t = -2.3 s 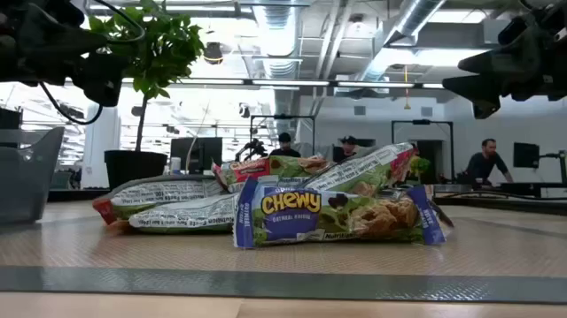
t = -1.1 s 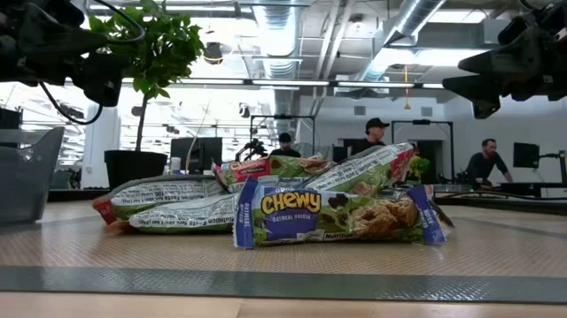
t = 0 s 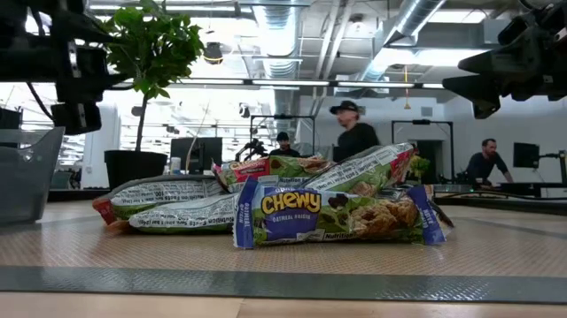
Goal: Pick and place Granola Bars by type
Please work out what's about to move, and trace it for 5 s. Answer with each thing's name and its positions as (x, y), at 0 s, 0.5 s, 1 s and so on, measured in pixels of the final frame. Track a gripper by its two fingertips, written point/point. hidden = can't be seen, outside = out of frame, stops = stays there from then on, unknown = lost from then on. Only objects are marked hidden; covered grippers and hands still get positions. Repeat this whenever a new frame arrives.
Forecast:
pale-wrapped granola bar: hidden hidden hidden hidden hidden hidden (330, 115) (318, 130) (306, 146) hidden hidden
robot's left gripper: (135, 76)/(132, 47) (152, 64)/(149, 40) (180, 32)/(183, 9) (181, 59)/(192, 47) (176, 71)/(187, 59) (171, 73)/(182, 62) (172, 72)/(183, 60) (182, 68)/(194, 56) (186, 70)/(198, 61) (198, 59)/(204, 46) (192, 46)/(191, 25)
robot's right gripper: (456, 69)/(442, 84) (465, 4)/(447, 34) (443, 20)/(435, 48) (419, 110)/(419, 121) (392, 184)/(393, 190) (382, 211)/(383, 212) (338, 139)/(339, 141) (297, 97)/(298, 97) (298, 133)/(301, 135) (295, 84)/(300, 97) (336, 52)/(335, 69)

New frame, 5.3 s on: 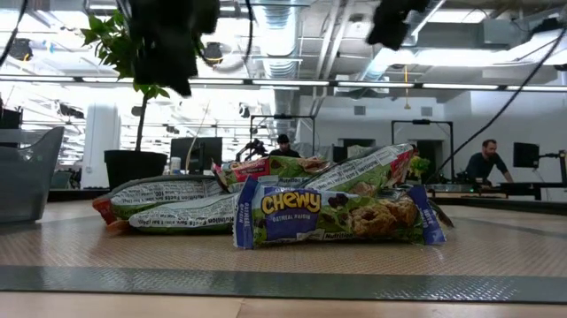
robot's left gripper: (192, 101)/(197, 84) (216, 187)/(238, 178) (224, 216)/(245, 209) (266, 185)/(268, 184) (289, 134)/(290, 134) (276, 137)/(279, 136) (292, 130)/(301, 123) (303, 71)/(307, 58) (235, 7)/outside outside outside
robot's right gripper: (379, 25)/(372, 43) (435, 37)/(429, 57) (446, 39)/(437, 57) (414, 41)/(409, 54) (379, 55)/(380, 61) (372, 53)/(375, 58) (375, 48)/(375, 55) (437, 54)/(429, 66) (470, 76)/(461, 92) (443, 165)/(438, 175) (394, 204)/(392, 208)

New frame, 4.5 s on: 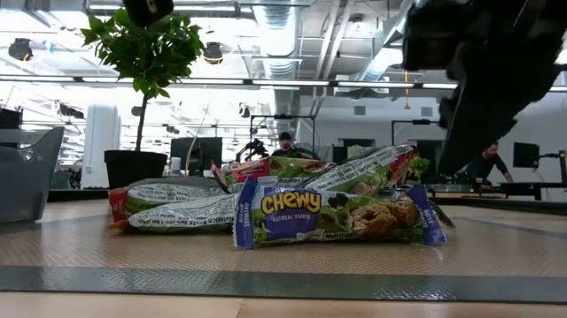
green and orange granola bar: hidden hidden hidden hidden (368, 72) (409, 91) (430, 97) (358, 80) (310, 85) (297, 122) hidden
red and blue granola bar: (356, 176) (347, 177) (349, 123) (350, 69) (355, 43) (380, 71) (393, 119) (356, 168) (333, 197) stops
red and blue granola bar: (273, 172) (270, 173) (240, 178) (209, 183) (190, 185) stops
robot's left gripper: outside outside outside outside outside outside outside outside (218, 5)/outside (223, 35)/(228, 28) (222, 38)/(227, 32)
robot's right gripper: (443, 165)/(438, 175) (394, 204)/(392, 208) (396, 216)/(395, 218) (402, 74)/(400, 82) (384, 77)/(384, 81) (412, 96)/(410, 101) (521, 31)/(517, 45) (325, 29)/(326, 35) (320, 96)/(322, 97) (302, 121)/(304, 122) (294, 111)/(302, 118)

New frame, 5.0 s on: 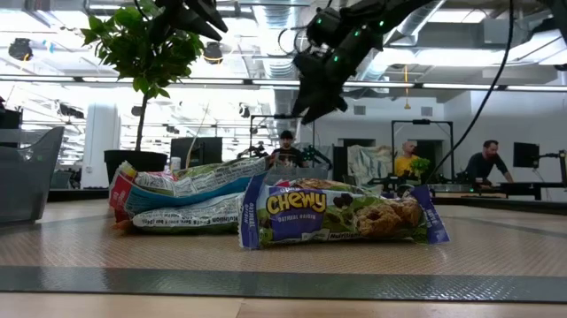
robot's left gripper: (222, 38)/(227, 32) (229, 22)/(232, 14) (202, 21)/(202, 11) (180, 28)/(179, 19) (173, 27)/(171, 17) (173, 26)/(171, 16) (186, 17)/(185, 7) outside outside outside outside
robot's right gripper: (294, 111)/(302, 118) (350, 38)/(350, 55) (453, 51)/(439, 70) (416, 150)/(408, 155) (389, 199)/(387, 199) (382, 204)/(381, 205) (383, 154)/(383, 155) outside outside outside outside

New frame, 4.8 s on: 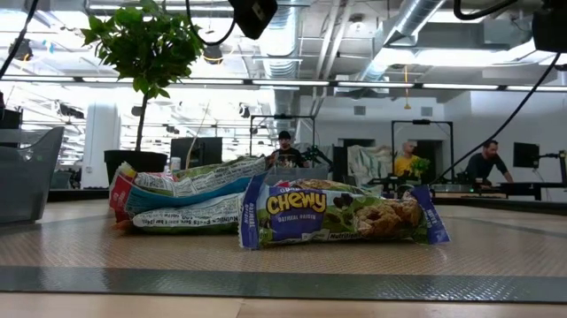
red and blue granola bar: (333, 197) (333, 197) (333, 197) (334, 195) (336, 193) (333, 180) (441, 100) hidden hidden hidden hidden
robot's left gripper: outside (267, 1)/outside (230, 26)/(229, 16) (224, 31)/(223, 21) (224, 31)/(224, 21) (224, 31)/(224, 21) (228, 28)/(227, 19) (230, 26)/(229, 17) (234, 22)/(232, 13) (234, 23)/(233, 14) (221, 45)/(222, 38)
robot's right gripper: outside outside/(562, 75) (432, 158)/(420, 173) (416, 212)/(404, 222) (408, 216)/(407, 217) (411, 209)/(411, 209) (430, 88)/(430, 88) outside outside (430, 22)/(416, 56) (319, 86)/(304, 108)

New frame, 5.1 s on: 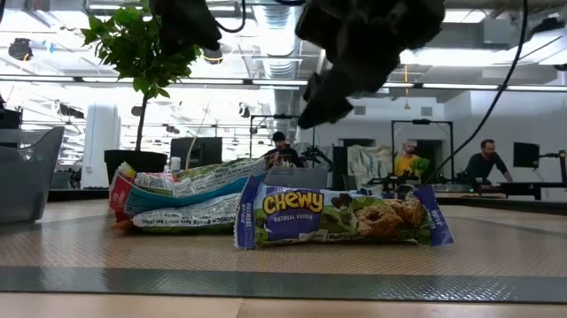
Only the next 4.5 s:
red and blue granola bar: (190, 186) (190, 186) (193, 185) (231, 152) (328, 49) hidden hidden hidden hidden hidden
robot's left gripper: (219, 48)/(220, 40) (217, 50)/(218, 42) (214, 52)/(215, 45) (212, 47)/(213, 38) outside outside outside outside (222, 43)/(221, 33) (184, 45)/(186, 36)
robot's right gripper: (318, 105)/(303, 124) (266, 141)/(253, 152) (258, 177)/(250, 180) (263, 135)/(261, 137) (397, 40)/(395, 43) outside outside outside (370, 88)/(361, 108) (280, 149)/(271, 156)

